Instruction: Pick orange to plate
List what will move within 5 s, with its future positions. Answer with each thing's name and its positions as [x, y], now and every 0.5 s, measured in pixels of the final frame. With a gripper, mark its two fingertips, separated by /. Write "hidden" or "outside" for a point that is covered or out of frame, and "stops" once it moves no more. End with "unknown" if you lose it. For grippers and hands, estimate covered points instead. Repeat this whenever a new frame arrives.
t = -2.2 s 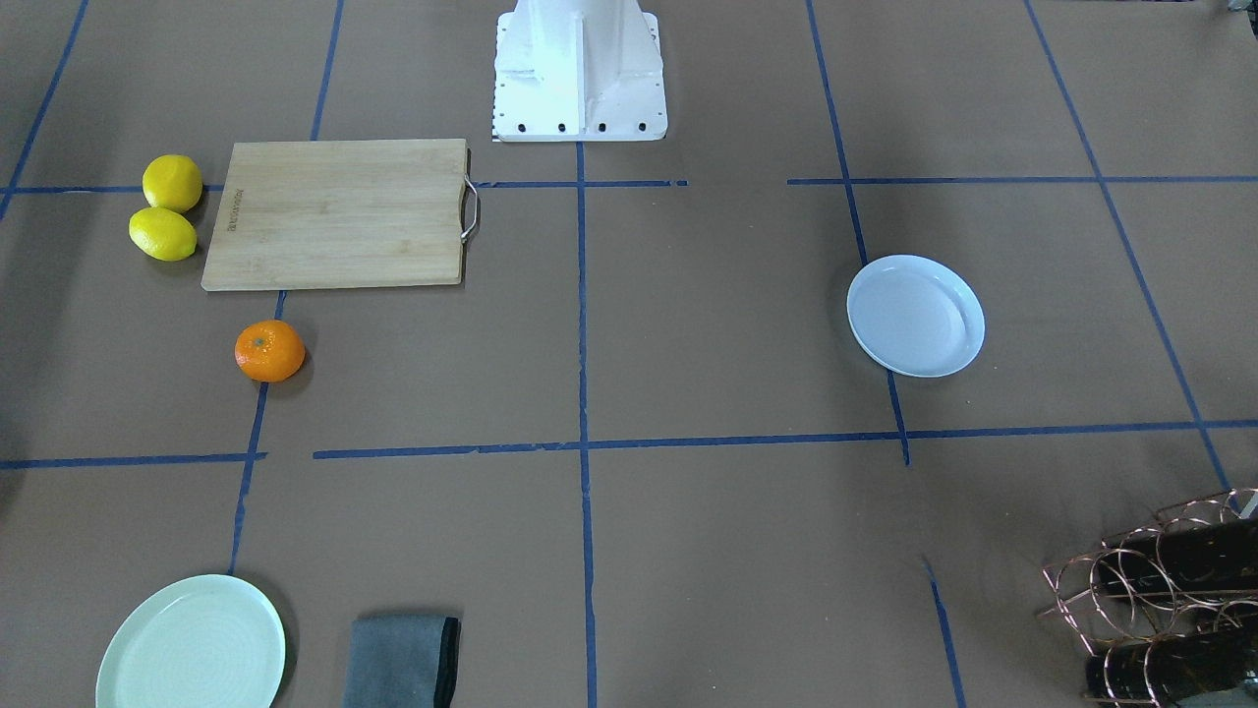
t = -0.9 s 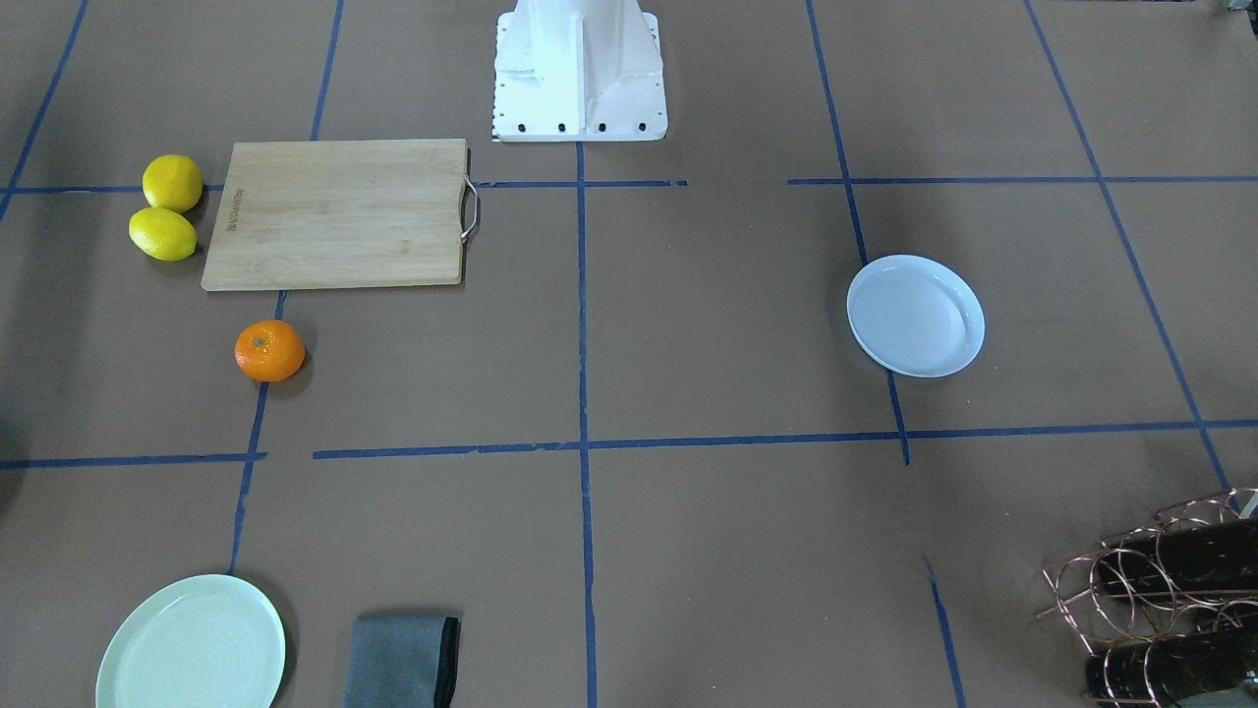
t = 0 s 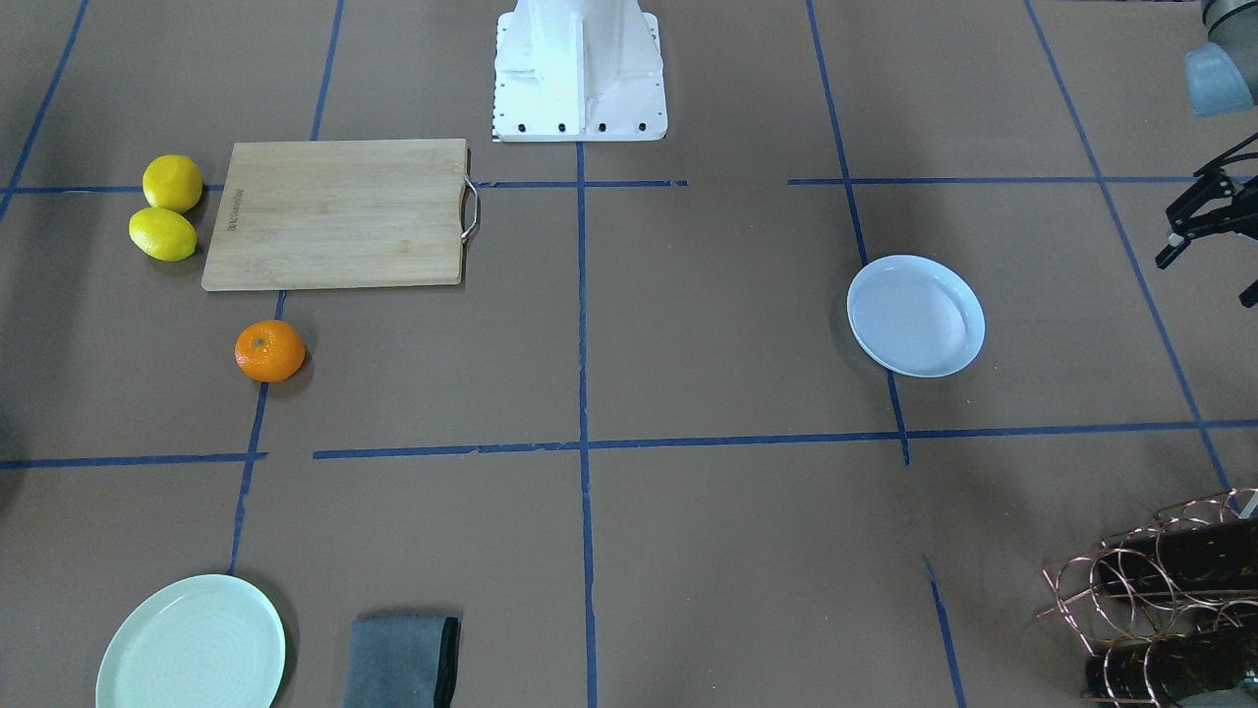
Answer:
pale blue plate: [916, 315] [916, 315] [916, 315] [914, 316] [887, 325] [784, 329] [661, 338] [583, 344] stops
robot's left gripper: [1215, 305]/[1140, 273] [1094, 309]/[1041, 295] [1011, 320]/[977, 317] [979, 338]/[960, 336] [956, 332]/[954, 332] [868, 353]/[866, 352] [699, 366]/[697, 365] [646, 356]/[643, 355] [662, 356]/[620, 344] [760, 341]/[690, 314] [1077, 352]/[987, 316]

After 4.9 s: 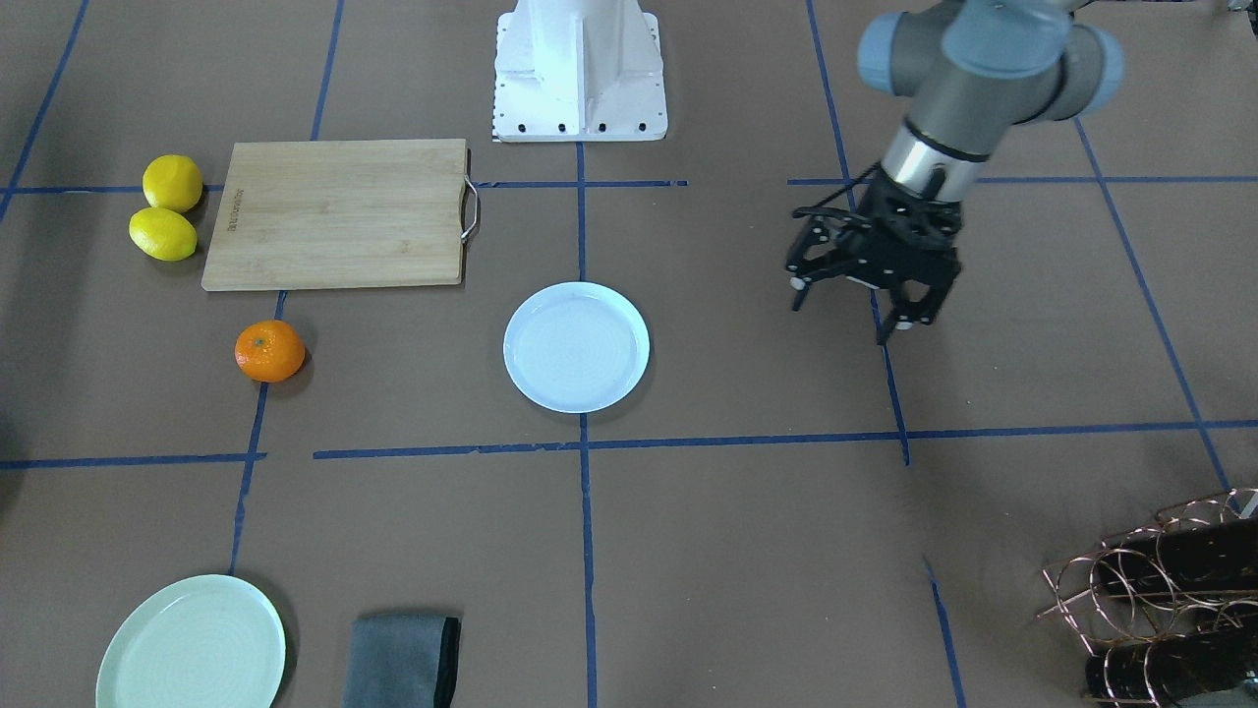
orange: [269, 350] [269, 350] [269, 350] [269, 350] [269, 350] [269, 350] [269, 350] [269, 350] [269, 350] [372, 342] [483, 333]
robot's left gripper: [996, 347]/[913, 312] outside/[1227, 305] outside outside outside stops
robot's right gripper: outside outside outside [33, 289]/outside [229, 321]/[143, 340] [274, 331]/[192, 347] [282, 337]/[202, 352] [289, 338]/[211, 351] [296, 339]/[228, 351] [429, 330]/[368, 341] [559, 334]/[499, 338]

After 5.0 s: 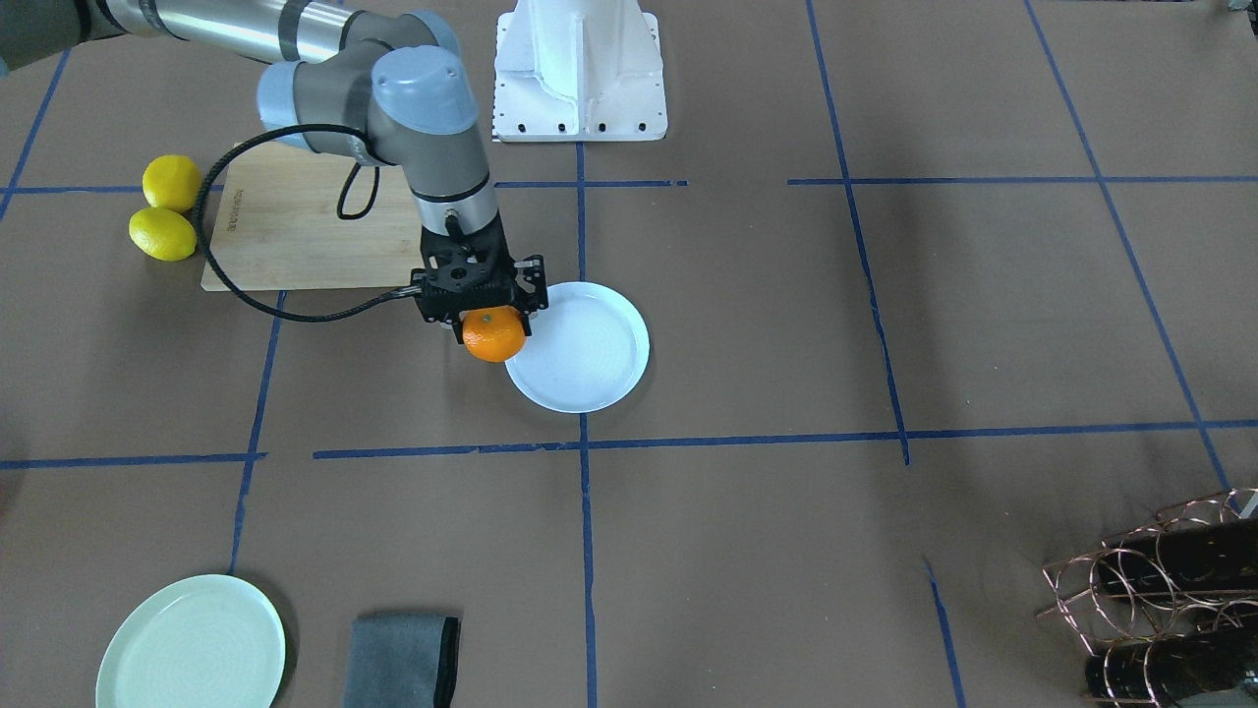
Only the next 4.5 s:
orange: [493, 332] [523, 337] [553, 342] [580, 346] stops
robot's right gripper: [567, 337]/[507, 339] [599, 347]/[542, 346] [608, 338]/[538, 336] [546, 323]/[463, 329] [214, 337]/[105, 368] outside outside outside stops

